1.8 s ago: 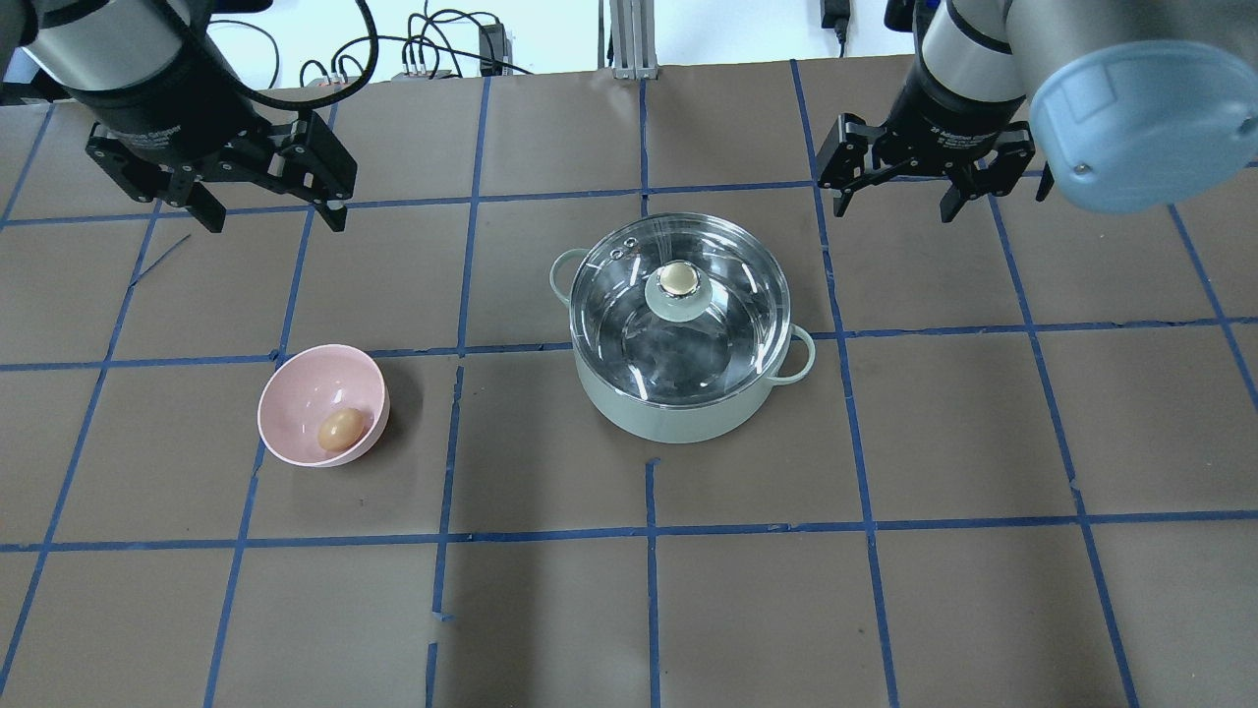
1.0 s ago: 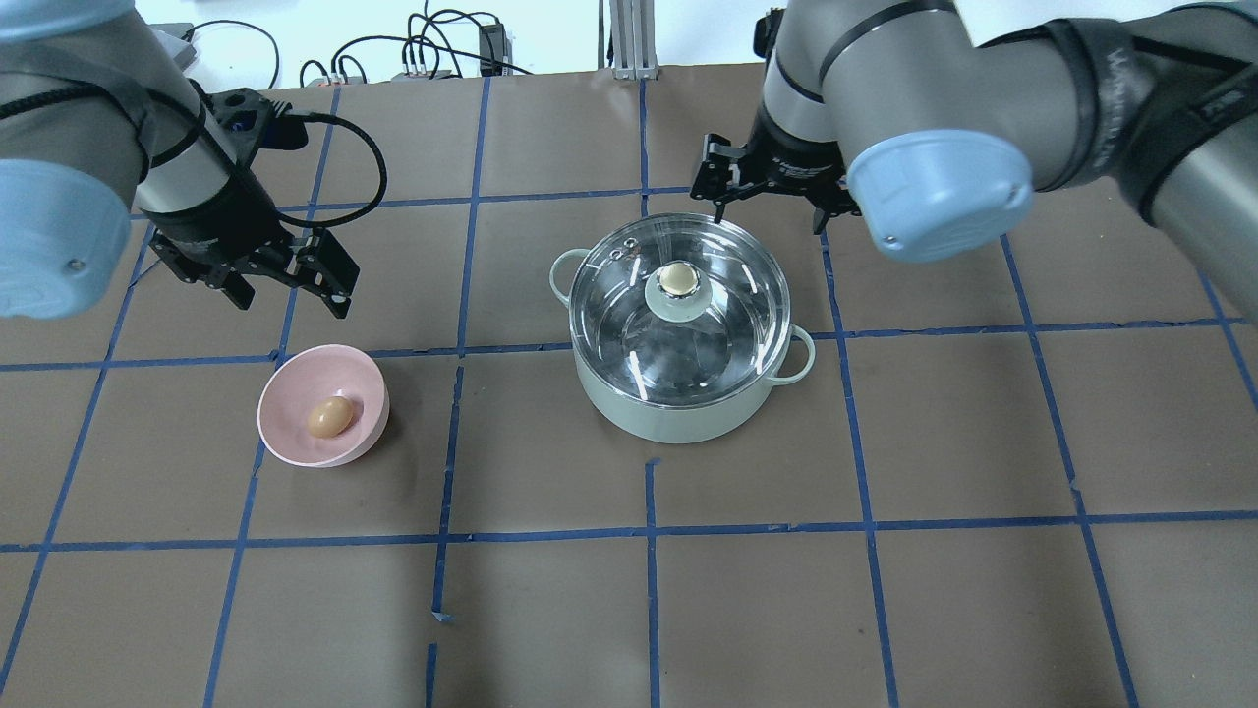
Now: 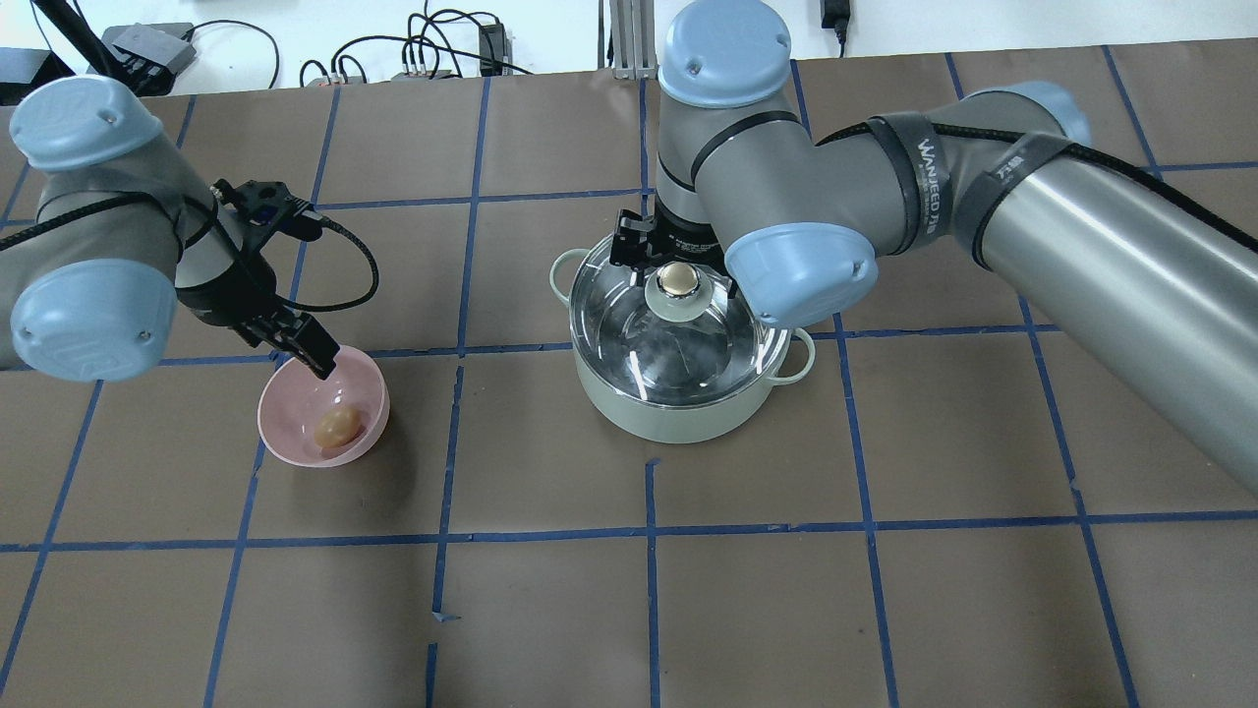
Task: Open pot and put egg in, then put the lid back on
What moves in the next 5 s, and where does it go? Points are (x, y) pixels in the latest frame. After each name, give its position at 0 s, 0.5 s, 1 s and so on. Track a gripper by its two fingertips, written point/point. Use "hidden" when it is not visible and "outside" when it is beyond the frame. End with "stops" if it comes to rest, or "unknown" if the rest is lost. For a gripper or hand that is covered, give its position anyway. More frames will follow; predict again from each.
glass pot lid: (680, 309) (680, 309) (676, 308) (679, 303) (704, 291) (803, 261) (873, 236) (908, 226) stops
robot's left gripper: (256, 339)/(322, 367) (265, 370)/(321, 406) (275, 377)/(325, 418) (278, 379)/(325, 421) (289, 379)/(335, 420) (301, 388)/(344, 428) (305, 392)/(346, 429) (309, 396)/(345, 429) (312, 400)/(344, 429) (318, 407)/(339, 426) (314, 402)/(336, 421)
robot's right gripper: (642, 276)/(722, 288) (643, 275)/(712, 285) (632, 275)/(696, 285) (645, 279)/(688, 286) (673, 261)/(719, 268) (778, 224)/(826, 231) (845, 203)/(894, 207) (878, 196)/(928, 200) (864, 196)/(912, 202) (878, 196)/(926, 201) (877, 196)/(925, 202)

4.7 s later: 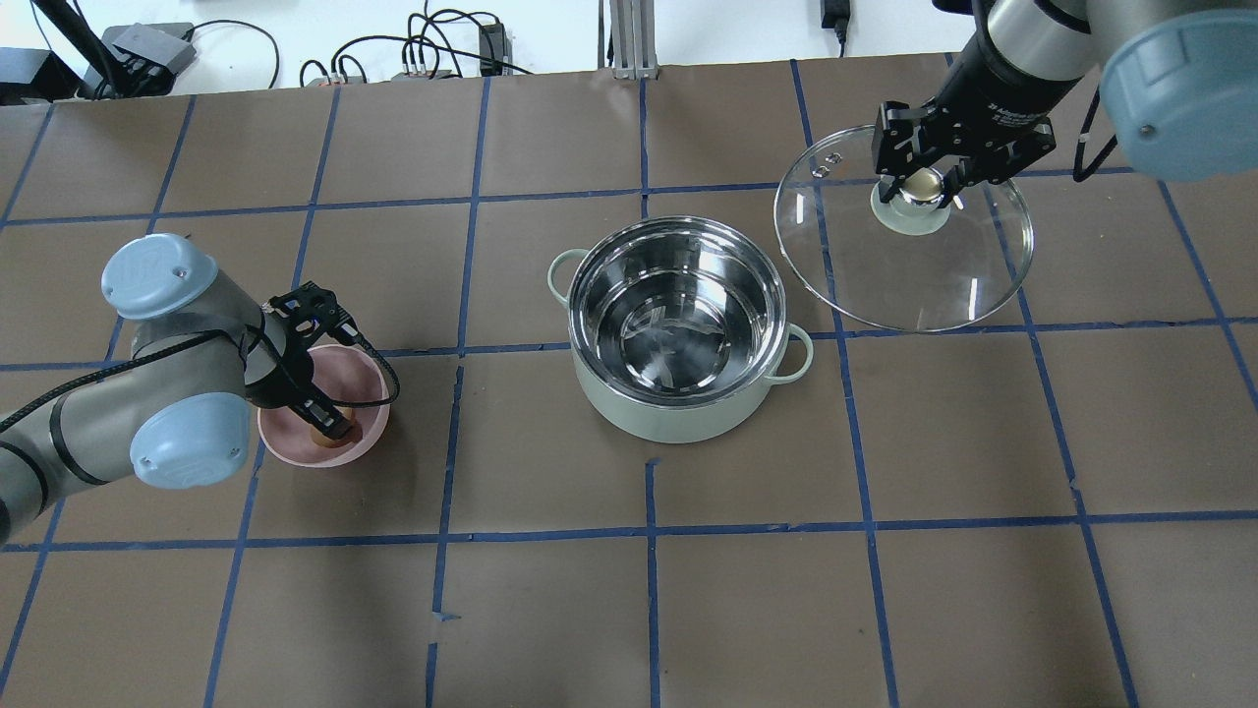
brown egg: (334, 427) (314, 396) (311, 353) (341, 285) (453, 274) (571, 267) (648, 270) (656, 279) (659, 286) stops
robot's left gripper: (317, 406)/(339, 426) (308, 391)/(330, 410) (282, 329)/(308, 348) (321, 262)/(353, 279) (454, 228)/(491, 236) (582, 241)/(619, 242) (624, 251)/(659, 252) (630, 259)/(664, 260) (634, 268)/(667, 269) (633, 276)/(667, 278) (624, 267)/(678, 269)

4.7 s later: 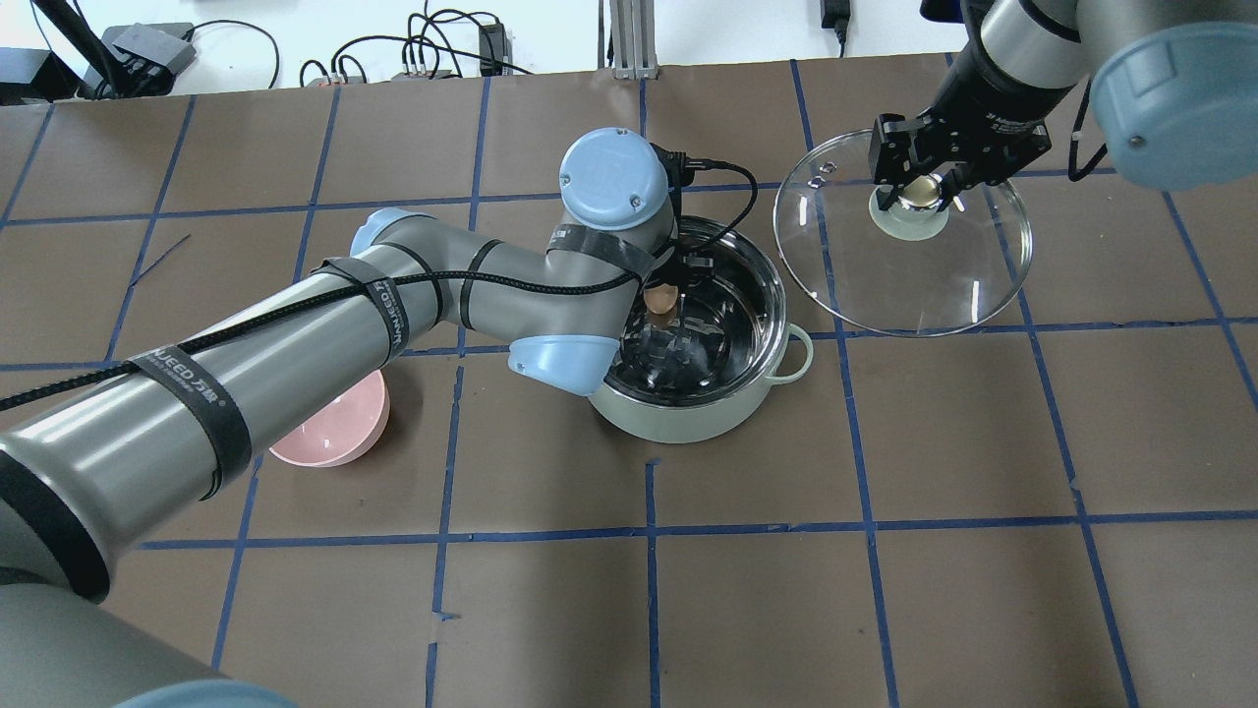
glass pot lid: (902, 234) (897, 239) (878, 249) (823, 268) (746, 277) (676, 293) stops
robot's left gripper: (629, 276)/(670, 277) (622, 254)/(681, 256) (587, 241)/(656, 242) (475, 253)/(550, 250) (365, 263)/(448, 260) (307, 246)/(403, 242) stops
robot's right gripper: (876, 203)/(923, 205) (876, 205)/(923, 207) (855, 220)/(903, 222) (799, 238)/(847, 242) (715, 243)/(762, 249) (649, 259)/(693, 267) (635, 271)/(679, 278) stops

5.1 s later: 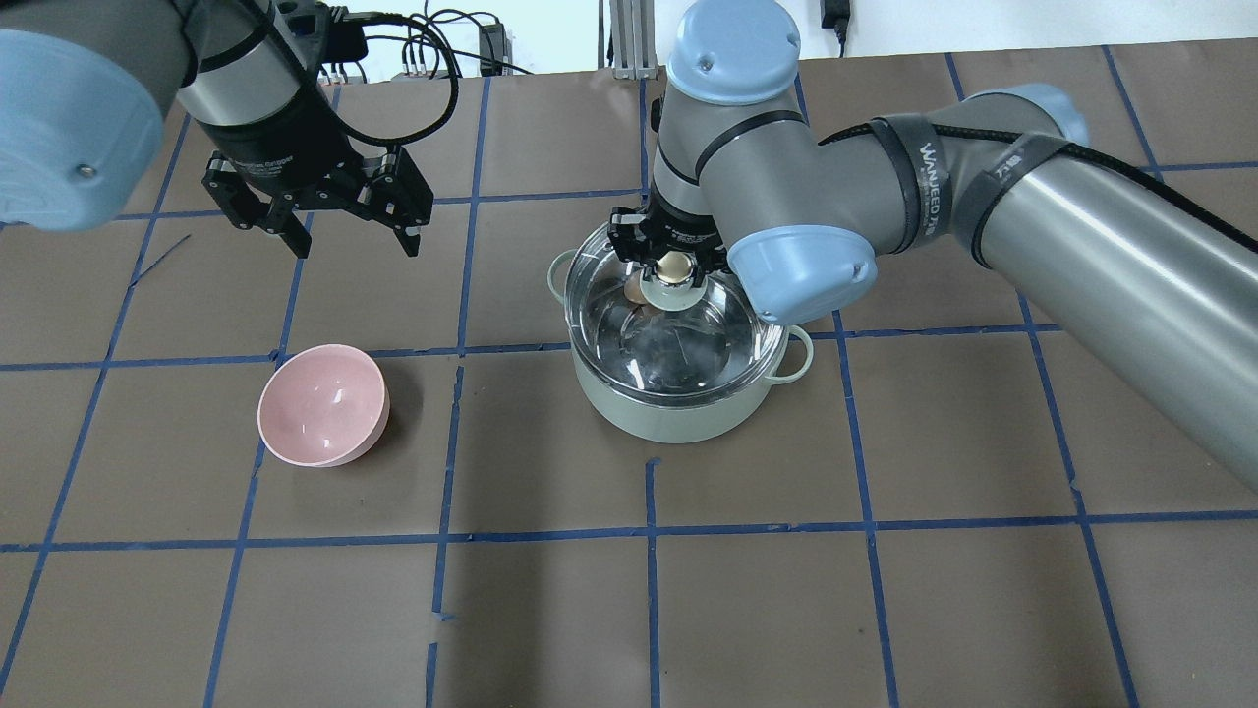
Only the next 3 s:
robot's right gripper: (646, 271)/(690, 277) (645, 270)/(692, 276) (644, 267)/(694, 274) (652, 255)/(703, 261) (675, 191)/(729, 200) (777, 173)/(855, 188) (844, 192)/(943, 206)

